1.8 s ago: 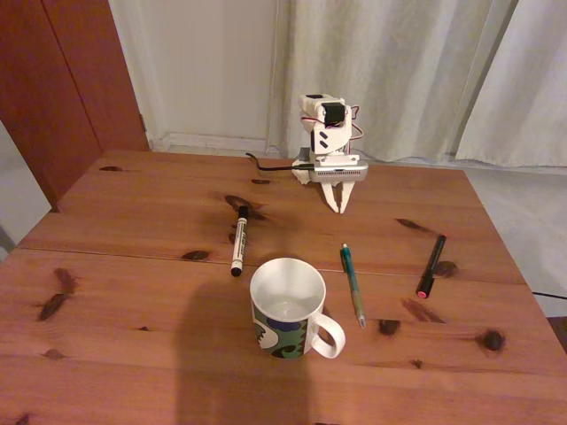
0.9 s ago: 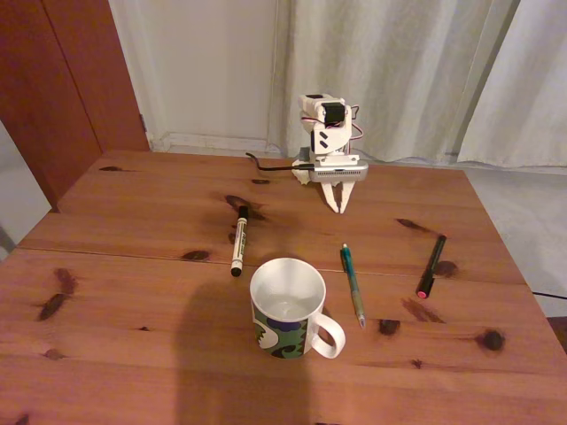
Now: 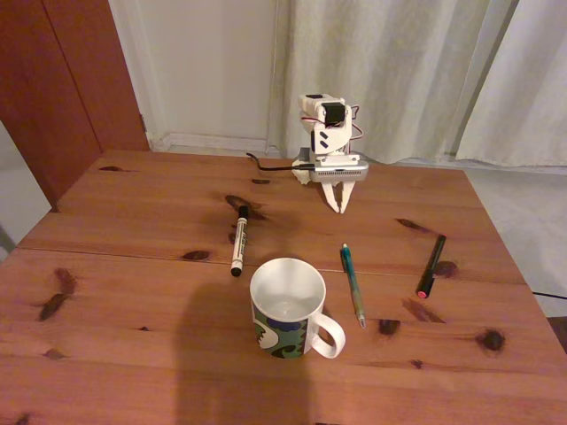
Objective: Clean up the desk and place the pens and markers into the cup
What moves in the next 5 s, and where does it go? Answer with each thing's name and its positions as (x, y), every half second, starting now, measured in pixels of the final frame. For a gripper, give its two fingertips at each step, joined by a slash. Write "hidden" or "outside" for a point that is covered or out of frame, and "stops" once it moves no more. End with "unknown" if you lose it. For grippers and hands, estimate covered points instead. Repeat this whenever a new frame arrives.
gripper: (338, 212)/(337, 212) (339, 202)/(339, 202) (338, 206)/(338, 206) (315, 231)/(315, 231) (282, 229)/(282, 229) (267, 223)/(267, 223) (264, 224)/(264, 224) (259, 222)/(259, 222) (249, 216)/(248, 216) (247, 215)/(247, 215) (247, 216)/(240, 214)

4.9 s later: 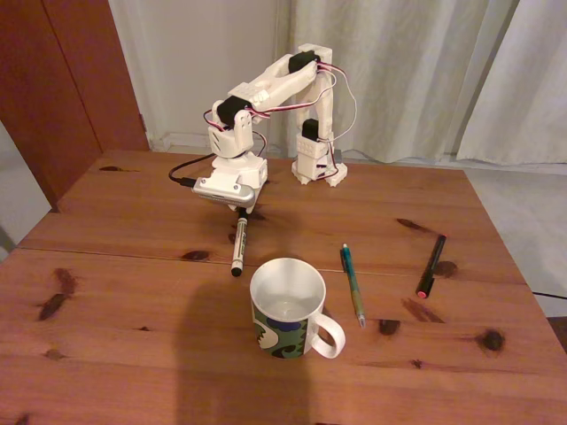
gripper: (247, 216)/(240, 214) (247, 216)/(239, 214) (241, 221)/(233, 219) (240, 221)/(233, 218) (244, 224)/(236, 221) (247, 226)/(239, 223) (249, 227)/(241, 225) (248, 230)/(240, 228) (248, 231)/(240, 228) (249, 231)/(241, 228) (248, 232)/(245, 231)

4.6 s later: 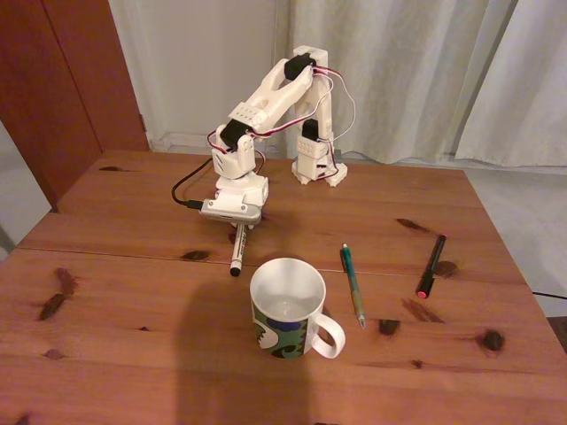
black and white marker: (240, 242) (237, 243) (234, 237) (231, 211) (227, 184) (225, 186) (222, 194) (233, 205) (269, 224) (265, 254) (259, 262)
gripper: (249, 231)/(241, 229) (249, 232)/(245, 231) (244, 229)/(240, 228) (237, 214)/(233, 212) (240, 198)/(235, 196) (256, 190)/(249, 189) (241, 225)/(234, 223) (256, 240)/(249, 239) (289, 260)/(282, 259) (281, 281)/(274, 280) (273, 281)/(263, 279)

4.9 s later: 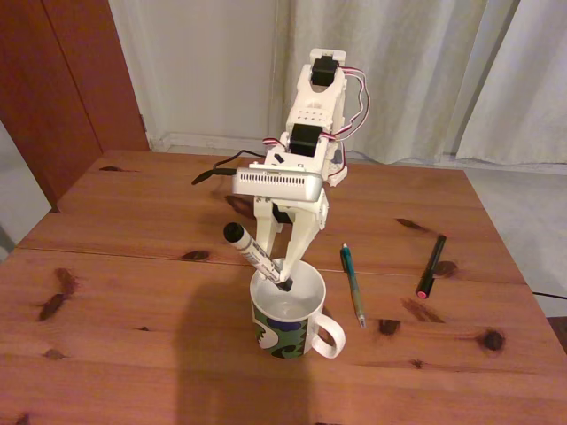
black and white marker: (257, 256) (269, 285) (277, 306) stops
gripper: (276, 281)/(269, 280) (269, 286)/(258, 284) (274, 260)/(263, 258) (302, 241)/(292, 239) (328, 255)/(318, 254) (348, 261)/(339, 261) (349, 268)/(341, 268) (360, 267)/(352, 267) (352, 268)/(344, 268) (348, 267)/(339, 267) (347, 266)/(347, 266)

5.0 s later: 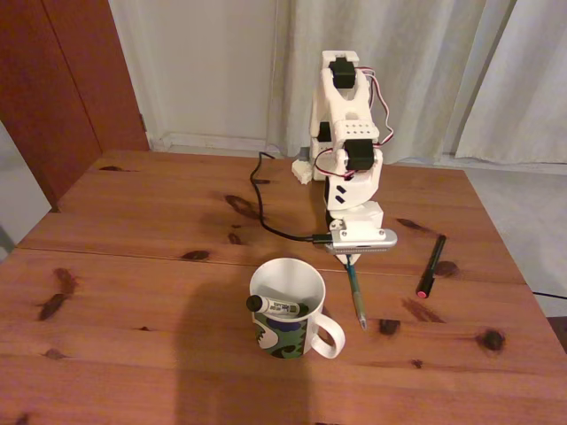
teal pen: (354, 287) (353, 286) (351, 286) (351, 286) (351, 286) (354, 286) (346, 288) (337, 292) (368, 293) (347, 292) (347, 267)
gripper: (347, 266)/(347, 266) (347, 267)/(338, 267) (354, 270)/(344, 270) (355, 269)/(345, 269) (351, 266)/(341, 266) (350, 264)/(343, 264) (344, 268)/(339, 268) (330, 272)/(326, 271) (361, 267)/(356, 267) (344, 266)/(339, 266) (343, 246)/(338, 245)

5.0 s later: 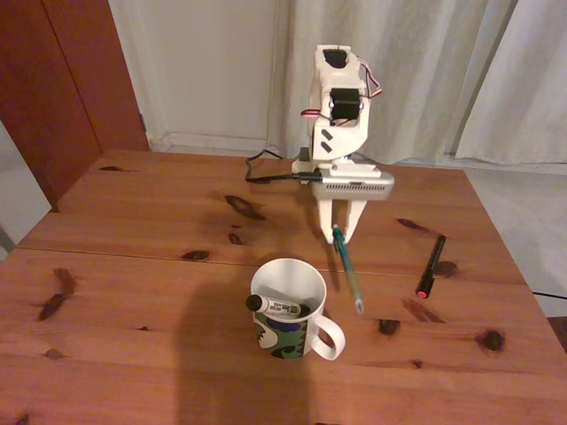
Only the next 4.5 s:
teal pen: (347, 267) (315, 259) (282, 251) (250, 243) (247, 267) (257, 283) (275, 278) (283, 267) (285, 269) (311, 292)
gripper: (343, 246)/(338, 245) (332, 219)/(326, 219) (286, 212)/(280, 211) (269, 247)/(262, 246) (269, 268)/(263, 267) (273, 276)/(267, 275) (288, 282)/(282, 281) (289, 280)/(282, 279) (289, 280)/(278, 278) (289, 274)/(274, 272)

